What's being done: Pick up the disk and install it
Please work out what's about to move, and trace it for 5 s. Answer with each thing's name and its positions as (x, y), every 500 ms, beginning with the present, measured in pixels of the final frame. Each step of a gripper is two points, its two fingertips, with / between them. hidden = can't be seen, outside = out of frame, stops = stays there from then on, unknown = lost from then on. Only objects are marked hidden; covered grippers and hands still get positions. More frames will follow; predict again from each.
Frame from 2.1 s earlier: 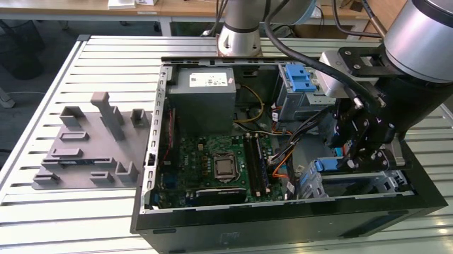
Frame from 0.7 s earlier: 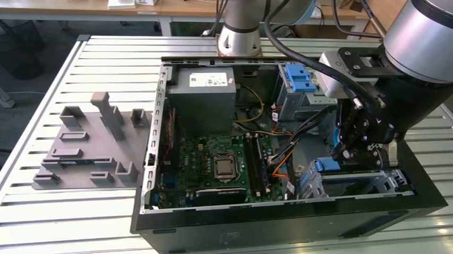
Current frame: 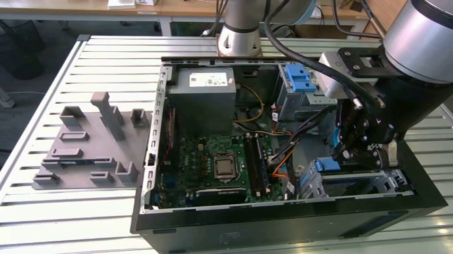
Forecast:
black robot gripper: (333, 155)/(338, 159) (333, 155)/(338, 159) (336, 153)/(340, 158) (342, 151)/(346, 155) (348, 148)/(353, 152) (355, 145)/(359, 149) (361, 143)/(365, 147) (361, 138)/(365, 143) (361, 136)/(365, 140) stops

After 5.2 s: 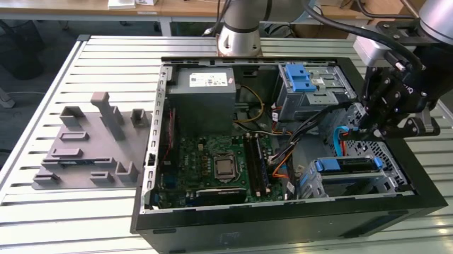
black robot gripper: (358, 134)/(362, 138) (357, 134)/(361, 138) (356, 134)/(360, 138) (355, 135)/(359, 139) (354, 136)/(358, 141) (353, 140)/(358, 144) (353, 144)/(357, 148) (354, 147)/(358, 151) (355, 150)/(359, 155) (355, 152)/(359, 157) (355, 155)/(359, 159)

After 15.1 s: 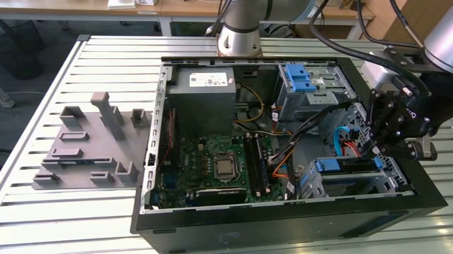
black robot gripper: (360, 153)/(364, 157) (360, 153)/(364, 157) (360, 153)/(364, 157) (361, 152)/(365, 157) (358, 151)/(363, 155) (356, 147)/(361, 152) (356, 145)/(360, 149) (356, 141)/(360, 145) (355, 134)/(359, 139) (352, 128)/(356, 132) (351, 129)/(355, 134)

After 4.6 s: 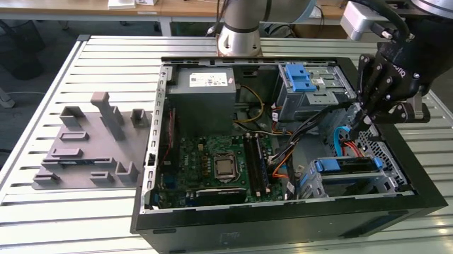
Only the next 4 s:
black robot gripper: (351, 127)/(355, 131) (351, 130)/(355, 134) (350, 132)/(354, 137) (349, 133)/(353, 138) (348, 134)/(352, 139) (347, 136)/(351, 140) (345, 136)/(350, 141) (343, 137)/(347, 141) (341, 138)/(345, 142)

